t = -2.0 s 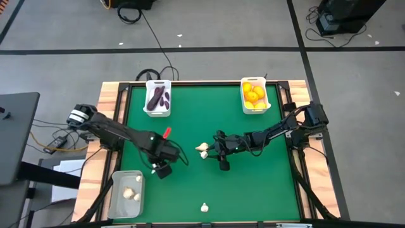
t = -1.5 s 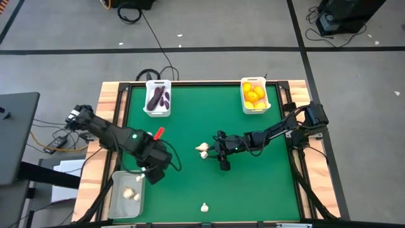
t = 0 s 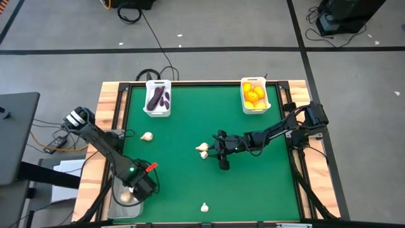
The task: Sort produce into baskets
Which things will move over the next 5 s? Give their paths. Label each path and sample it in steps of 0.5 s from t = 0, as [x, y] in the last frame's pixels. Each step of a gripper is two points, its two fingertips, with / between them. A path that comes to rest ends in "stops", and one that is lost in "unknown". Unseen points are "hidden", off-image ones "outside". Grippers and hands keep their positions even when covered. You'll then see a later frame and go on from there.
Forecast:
tan garlic bulb: [147, 136] [147, 136] hidden hidden hidden hidden hidden hidden hidden [126, 189] hidden
pointed cream garlic bulb: [202, 147] [202, 147] [202, 147] [202, 147] [202, 147] [202, 147] [202, 147] [202, 147] [202, 147] [200, 147] [188, 140]
robot's left gripper: [123, 179]/[134, 192] [141, 160]/[153, 170] [142, 133]/[152, 144] [144, 133]/[151, 143] [152, 136]/[157, 141] [160, 150]/[164, 157] [136, 175]/[141, 182] [124, 189]/[129, 196] [121, 183]/[130, 193] [136, 167]/[145, 178] [151, 160]/[159, 171]
robot's right gripper: [208, 156]/[208, 149] [208, 156]/[208, 149] [208, 156]/[208, 149] [208, 156]/[208, 149] [208, 156]/[208, 149] [208, 155]/[208, 148] [208, 155]/[209, 148] [207, 155]/[209, 149] [206, 147]/[207, 139] [205, 152]/[206, 144] [200, 151]/[201, 143]

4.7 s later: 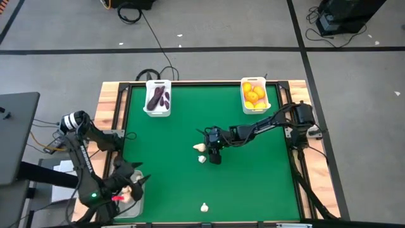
pointed cream garlic bulb: [200, 147] [179, 135] [166, 130] [154, 127] [142, 124] stops
small white garlic bulb: [202, 159] [203, 158] [203, 157] [203, 157] [203, 156] [200, 158] [197, 157] [192, 160] [182, 169] [167, 177] [151, 186]
robot's left gripper: [143, 163]/[151, 175] [157, 155]/[165, 166] [165, 149]/[173, 159] [170, 146]/[179, 156] [177, 147]/[185, 157] [180, 150]/[188, 161] [188, 152]/[195, 163] [197, 152]/[203, 161] [192, 161]/[194, 165] [152, 174]/[154, 179] [133, 187]/[136, 192]
robot's right gripper: [204, 153]/[205, 145] [199, 148]/[199, 144] [194, 150]/[194, 149] [199, 156]/[199, 149] [202, 160]/[203, 150] [203, 161]/[203, 155] [203, 155]/[204, 153] [210, 152]/[211, 147] [211, 153]/[211, 149] [209, 156]/[210, 152] [210, 160]/[210, 155]

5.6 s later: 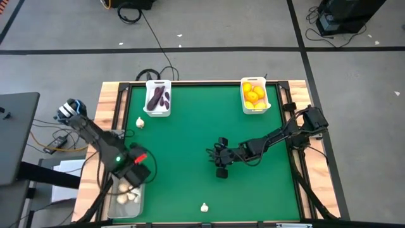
pointed cream garlic bulb: [140, 123] hidden hidden hidden hidden hidden hidden hidden hidden hidden [132, 177]
robot's left gripper: [132, 158]/[141, 167] [140, 125]/[149, 133] [137, 120]/[145, 126] [135, 119]/[147, 126] [139, 122]/[145, 125] [144, 134]/[149, 138] [144, 166]/[149, 172] [130, 187]/[135, 192] [123, 177]/[130, 185] [139, 177]/[147, 187] [177, 183]/[180, 197]
robot's right gripper: [209, 161]/[209, 157] [207, 159]/[208, 154] [212, 161]/[212, 157] [214, 161]/[214, 157] [214, 162]/[214, 158] [214, 163]/[214, 159] [215, 165]/[215, 161] [213, 165]/[213, 161] [212, 168]/[212, 161] [213, 180]/[210, 170] [217, 200]/[210, 191]

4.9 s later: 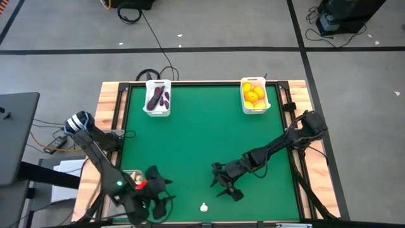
small white garlic bulb: [204, 208] [204, 208] [200, 208] [197, 206] [194, 204] [191, 200] [166, 190] [136, 175] [128, 183] stops
robot's left gripper: [173, 182]/[176, 196] [187, 189]/[191, 202] [188, 196]/[192, 208] [193, 203]/[197, 215] [196, 197]/[200, 208] [194, 199]/[196, 203] [174, 183]/[177, 187] [138, 183]/[141, 187] [127, 177]/[134, 184] [148, 156]/[155, 165] [175, 130]/[180, 141]
robot's right gripper: [217, 197]/[211, 187] [212, 210]/[205, 201] [206, 214]/[200, 205] [201, 207]/[199, 203] [199, 203]/[199, 203] [200, 203]/[197, 197] [205, 200]/[203, 193] [199, 187]/[198, 182] [200, 184]/[198, 178] [209, 161]/[209, 154] [232, 143]/[233, 137]

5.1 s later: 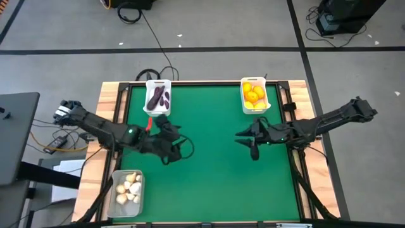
robot's left gripper: [181, 127]/[186, 139] [195, 119]/[199, 130] [182, 112]/[186, 122] [168, 120]/[171, 128] [165, 124]/[167, 131] [162, 125]/[163, 132] [160, 124]/[161, 132] [158, 124]/[159, 132] [159, 129]/[159, 131] stops
robot's right gripper: [235, 141]/[235, 135] [241, 135]/[241, 135] [246, 134]/[246, 134] [246, 133]/[246, 133] [245, 129]/[245, 129] [245, 129]/[245, 129] [245, 129]/[245, 129] [248, 127]/[248, 126] [254, 126]/[254, 126] stops

